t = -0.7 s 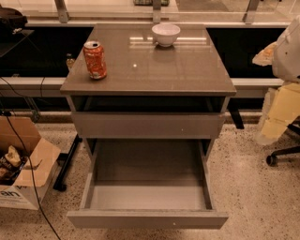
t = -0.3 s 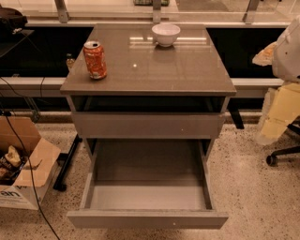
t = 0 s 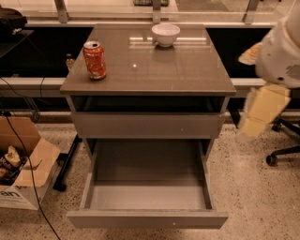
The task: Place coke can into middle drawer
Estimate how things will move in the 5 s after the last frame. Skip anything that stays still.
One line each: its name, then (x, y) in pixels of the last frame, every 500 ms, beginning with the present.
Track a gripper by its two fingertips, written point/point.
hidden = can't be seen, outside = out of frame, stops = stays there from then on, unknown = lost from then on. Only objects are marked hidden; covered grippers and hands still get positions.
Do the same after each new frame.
robot gripper: (244, 136)/(241, 60) (215, 130)/(219, 58) (192, 123)/(198, 58) (187, 117)/(193, 56) (170, 112)/(182, 54) (149, 103)/(163, 50) (132, 95)/(145, 46) (116, 87)/(128, 42) (102, 81)/(113, 37) (91, 75)/(103, 34) (85, 67)/(94, 37)

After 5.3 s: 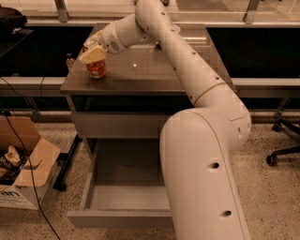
red coke can: (94, 60) (108, 60) (124, 64) (141, 80) (158, 114) (163, 141) (164, 151) (165, 157) (167, 168) (168, 172) (170, 177)
robot gripper: (82, 60)/(88, 41) (95, 58)/(98, 43) (110, 62)/(114, 45) (126, 79)/(131, 58) (143, 115)/(148, 93) (151, 141)/(155, 122) (153, 150)/(157, 132) (154, 156)/(158, 139) (156, 167)/(161, 150) (159, 171)/(163, 156) (160, 174)/(166, 161)

